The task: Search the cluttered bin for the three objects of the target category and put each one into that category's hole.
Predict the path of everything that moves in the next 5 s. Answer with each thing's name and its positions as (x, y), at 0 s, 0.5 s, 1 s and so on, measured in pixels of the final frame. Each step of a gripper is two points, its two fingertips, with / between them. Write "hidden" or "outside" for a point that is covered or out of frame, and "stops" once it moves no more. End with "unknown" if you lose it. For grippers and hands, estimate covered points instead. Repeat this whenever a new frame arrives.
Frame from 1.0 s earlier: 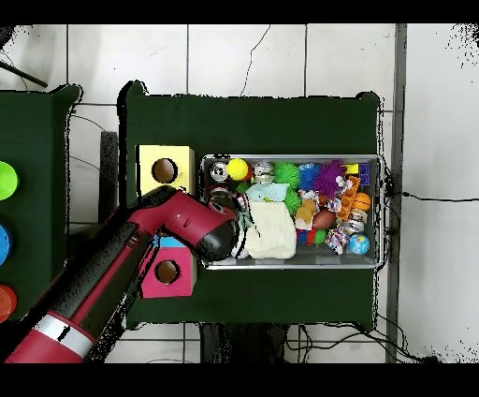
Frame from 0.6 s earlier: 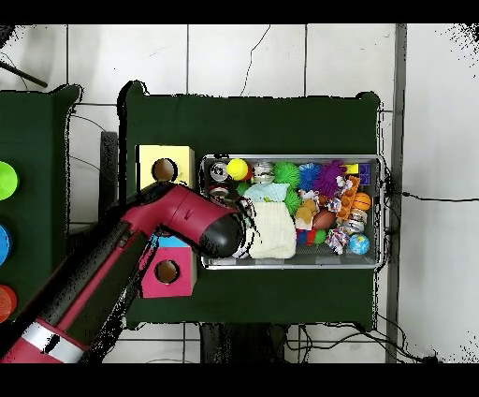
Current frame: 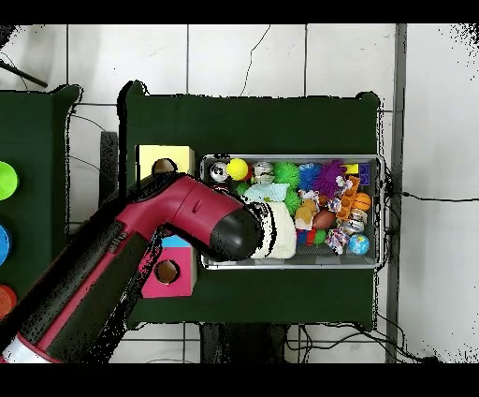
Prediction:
robot gripper: (245, 214)/(245, 237) (251, 215)/(251, 238) (249, 215)/(250, 238) (246, 214)/(248, 237) (242, 214)/(245, 236) (240, 215)/(244, 235) (241, 217)/(244, 237) (244, 221)/(246, 241) (247, 222)/(249, 242) (259, 222)/(260, 241) (274, 223)/(274, 240)

